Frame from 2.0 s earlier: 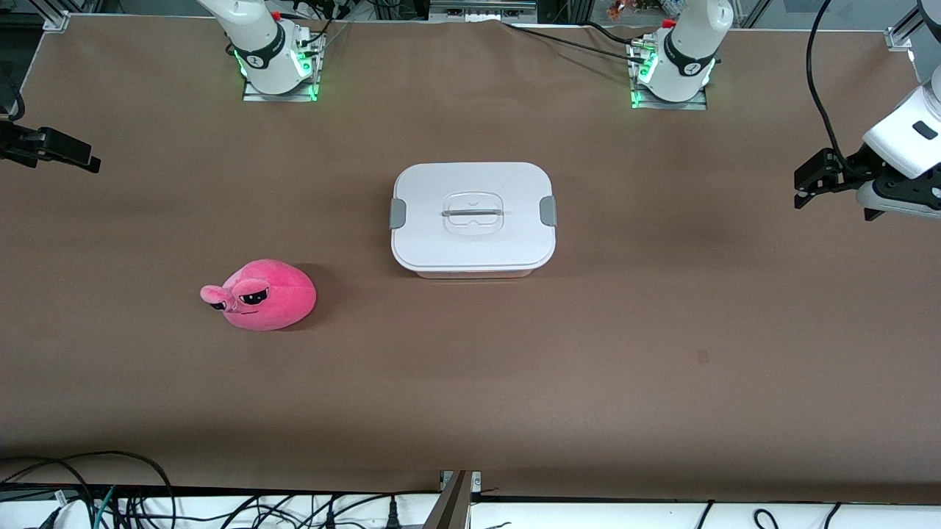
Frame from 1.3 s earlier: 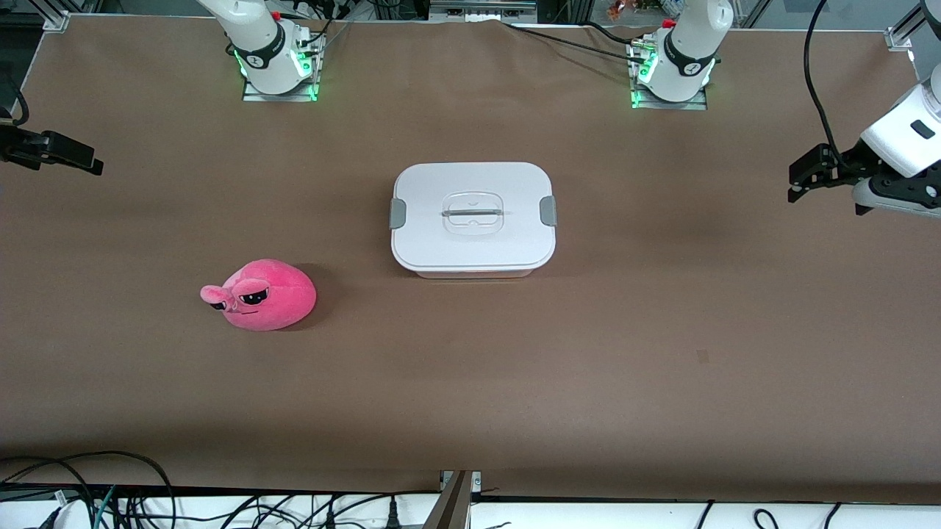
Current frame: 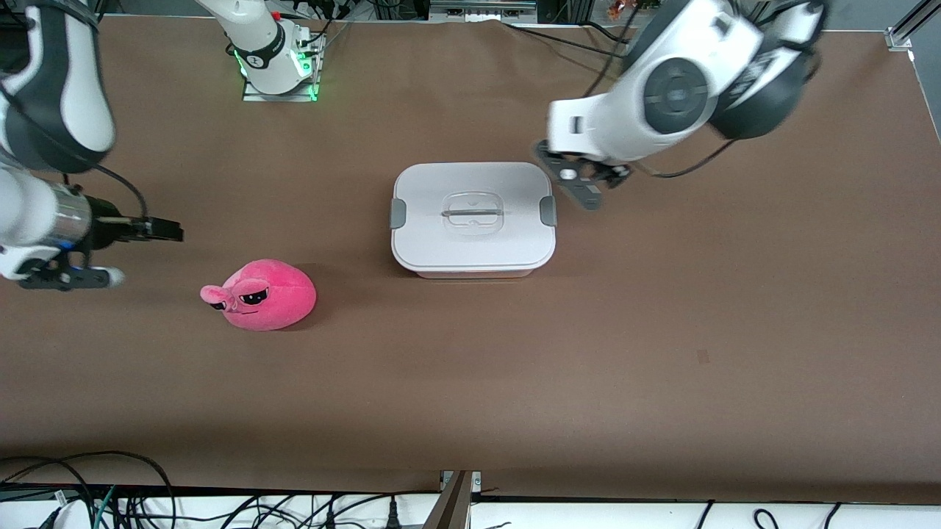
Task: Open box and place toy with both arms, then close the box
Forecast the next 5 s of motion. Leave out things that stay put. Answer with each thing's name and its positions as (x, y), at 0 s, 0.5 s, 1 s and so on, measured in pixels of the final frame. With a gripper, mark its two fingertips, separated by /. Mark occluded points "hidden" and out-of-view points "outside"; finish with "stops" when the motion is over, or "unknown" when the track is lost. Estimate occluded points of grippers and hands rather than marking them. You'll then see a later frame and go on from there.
white box lid with grey clips: (473, 216) (473, 216) (473, 216) (473, 217) (473, 214) (506, 210) (571, 209) (635, 209) (672, 210) (680, 212) (684, 213)
pink plush toy: (263, 295) (263, 295) (263, 295) (264, 297) (266, 301) (277, 292) (294, 273) (312, 254) (339, 237) (377, 223) (414, 214)
robot's left gripper: (561, 134)/(594, 172) (472, 168)/(492, 209) (471, 199)/(481, 236) (473, 211)/(475, 224) (473, 209)/(474, 212) (480, 188)/(481, 192) (548, 207)/(549, 211) (639, 205)/(639, 209) (699, 215)/(699, 218) stops
robot's right gripper: (129, 236)/(179, 235) (183, 255)/(229, 251) (205, 267)/(249, 264) (219, 282)/(261, 279) (233, 296)/(271, 293) (248, 299)/(260, 298) (249, 300)/(253, 300) (283, 262)/(287, 260) (330, 225)/(334, 223) (386, 199)/(389, 196) (420, 210)/(434, 198)

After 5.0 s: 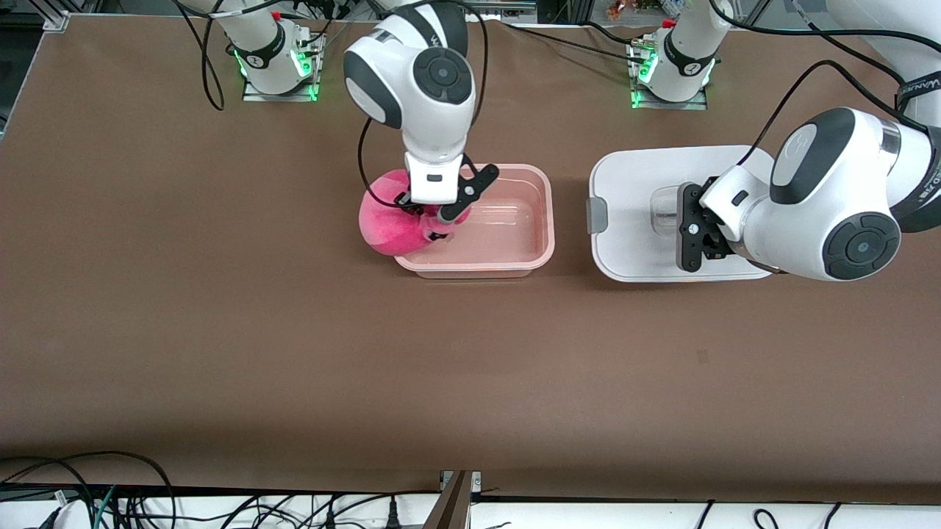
white box lid with grey clips: (685, 213) (662, 208) (606, 204) (512, 211) (480, 215) stops
pink plush toy: (410, 213) (461, 232) (459, 229) (459, 229) hidden hidden hidden hidden hidden hidden hidden
robot's left gripper: (693, 212)/(693, 215) (674, 207)/(673, 211) (610, 201)/(609, 204) (507, 201)/(506, 205) (480, 208)/(480, 212) stops
robot's right gripper: (418, 210)/(431, 198) (413, 185)/(455, 158) (278, 219)/(337, 206) (143, 251)/(204, 254) (84, 246)/(137, 256) (67, 200)/(119, 211) (53, 166)/(107, 174) (55, 169)/(109, 176) (58, 176)/(113, 182) (63, 185)/(117, 191) (62, 185)/(116, 191)

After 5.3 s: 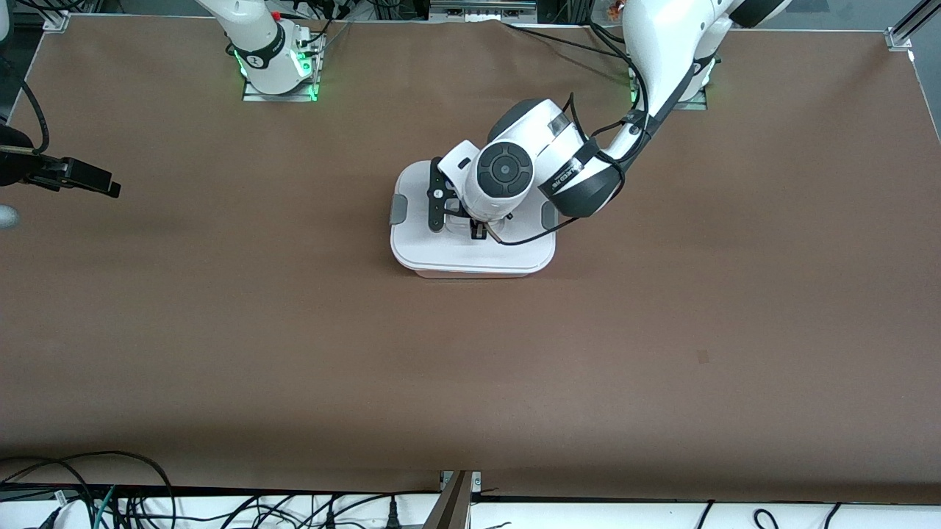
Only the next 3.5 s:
robot's left gripper: (475, 210)/(475, 213) (475, 210)/(475, 213) (475, 210)/(475, 214) (480, 199)/(479, 224) (513, 175)/(522, 222) (623, 205)/(649, 251) (700, 219)/(746, 258) (720, 216)/(781, 230)

